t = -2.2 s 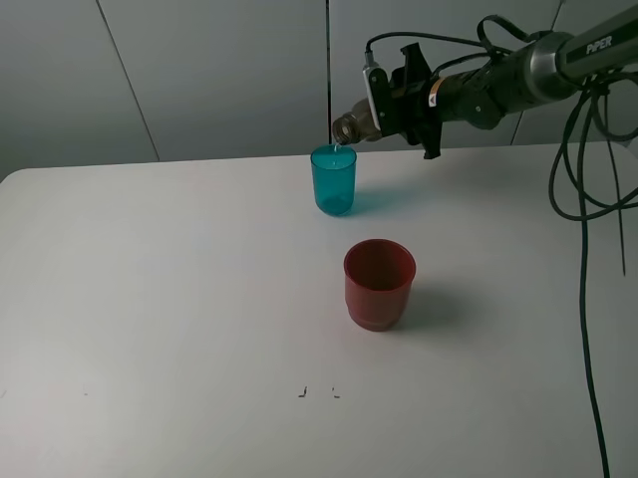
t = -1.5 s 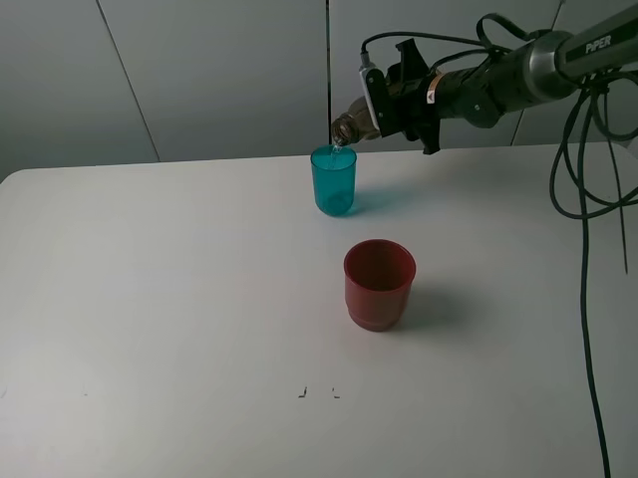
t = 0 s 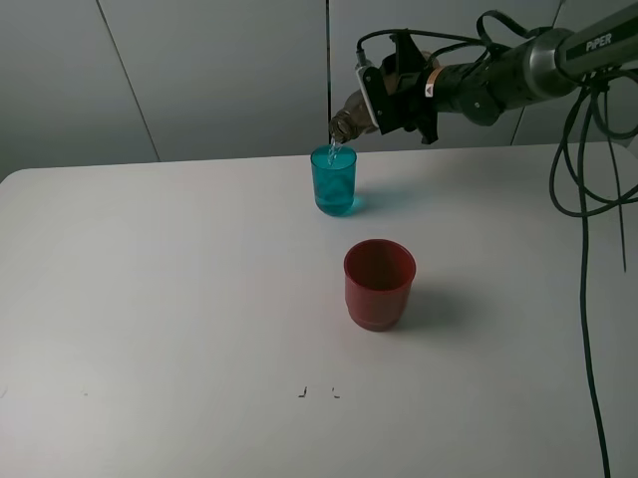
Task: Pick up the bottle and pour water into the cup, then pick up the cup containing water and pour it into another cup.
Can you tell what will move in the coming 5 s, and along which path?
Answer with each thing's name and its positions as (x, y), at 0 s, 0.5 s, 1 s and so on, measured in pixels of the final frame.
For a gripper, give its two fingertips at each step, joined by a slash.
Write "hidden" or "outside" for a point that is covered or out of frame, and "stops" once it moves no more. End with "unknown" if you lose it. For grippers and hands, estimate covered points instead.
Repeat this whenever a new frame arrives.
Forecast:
translucent brown bottle: (388, 96) (388, 95) (387, 91) (386, 89) (386, 89) (385, 82) (387, 85) (393, 97) (391, 92) (420, 76) (467, 81)
black robot gripper: (398, 107)/(384, 72) (398, 106)/(384, 71) (397, 102)/(383, 68) (397, 100)/(382, 66) (397, 100)/(382, 66) (396, 94)/(381, 59) (397, 97)/(384, 62) (396, 111)/(393, 75) (386, 115)/(406, 83) (400, 106)/(434, 87) (434, 109)/(467, 103)

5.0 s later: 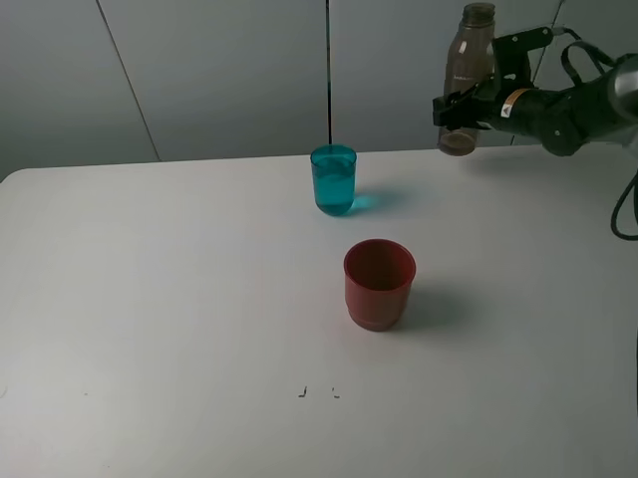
translucent brown bottle: (467, 81) (502, 91) (505, 104) (504, 105) (502, 110) (502, 112) (502, 117) stops
black robot gripper: (434, 109)/(467, 103) (465, 118)/(496, 111) (468, 131)/(500, 124) (467, 131)/(498, 124) (466, 136)/(498, 129) (466, 137)/(498, 130) (463, 137)/(505, 128) (470, 148)/(512, 135) (487, 169)/(520, 153) (505, 189)/(528, 170) (514, 210)/(540, 191)

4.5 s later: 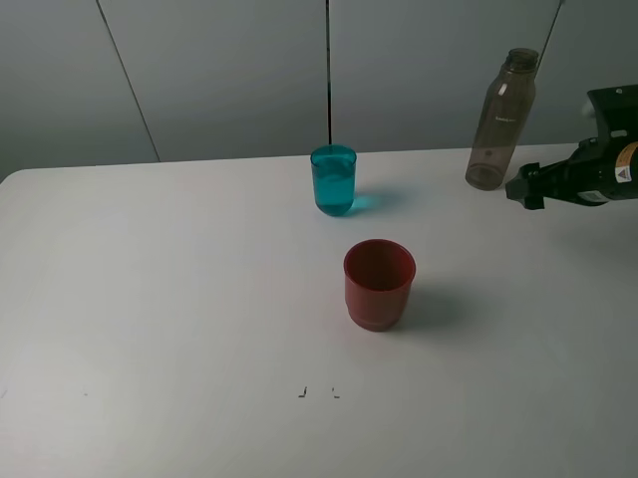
black robot gripper: (505, 190)/(528, 170) (515, 211)/(540, 192) (470, 187)/(500, 169) (406, 169)/(436, 150) (349, 183)/(372, 163) (330, 193)/(352, 172) (322, 189)/(347, 170) (321, 191)/(347, 171) (321, 197)/(350, 175) stops

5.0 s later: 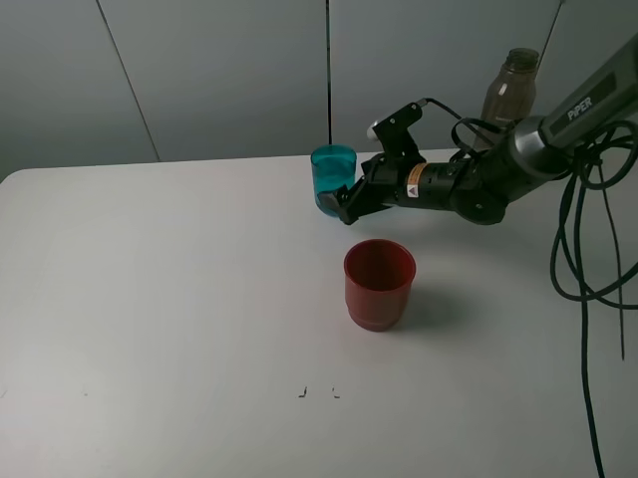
translucent teal cup: (334, 180) (334, 180) (334, 180) (334, 180) (334, 180) (334, 180) (335, 179) (335, 175) (340, 166) (374, 166) (399, 164)
black robot gripper: (317, 198)/(350, 174) (309, 195)/(343, 172) (301, 193)/(337, 171) (298, 192)/(334, 171) (296, 188)/(333, 168) (298, 185)/(332, 169) (303, 180)/(329, 170) (303, 176)/(329, 167) (308, 169)/(335, 158) (341, 170)/(368, 158) (361, 168)/(390, 156)

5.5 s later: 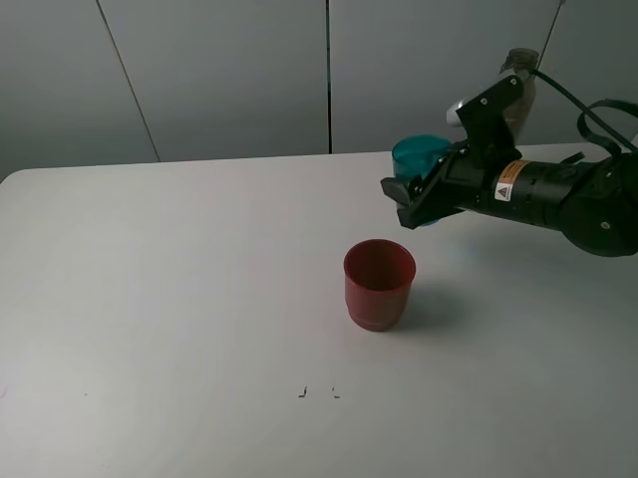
black robot gripper: (381, 184)/(412, 169) (383, 189)/(415, 169) (383, 192)/(416, 167) (386, 186)/(420, 158) (385, 190)/(419, 160) (383, 200)/(415, 162) (385, 205)/(412, 156) (393, 210)/(405, 148) (396, 212)/(402, 146) (398, 213)/(401, 146) (402, 212)/(400, 144)

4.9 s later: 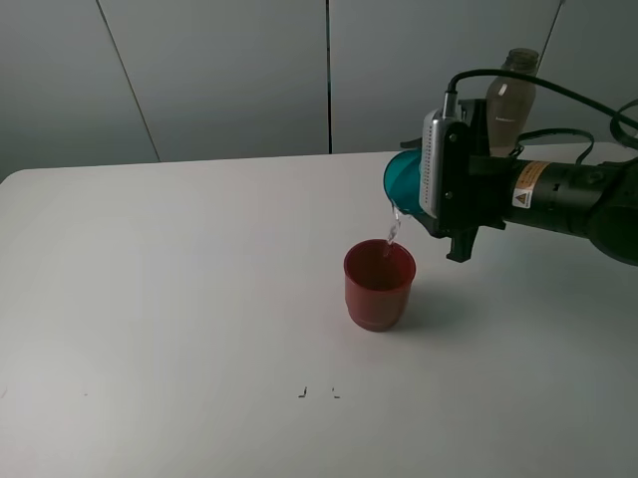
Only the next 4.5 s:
translucent teal cup: (427, 180) (427, 178) (427, 175) (425, 174) (421, 172) (417, 165) (414, 164) (415, 160) (413, 155) (410, 146)
black robot gripper: (402, 212)/(400, 144) (404, 210)/(399, 142) (405, 208)/(399, 139) (405, 208)/(396, 139) (402, 206)/(390, 137) (400, 200)/(385, 130) (401, 197)/(380, 131) (404, 194)/(382, 129) (406, 189)/(379, 126) (406, 181)/(376, 120)

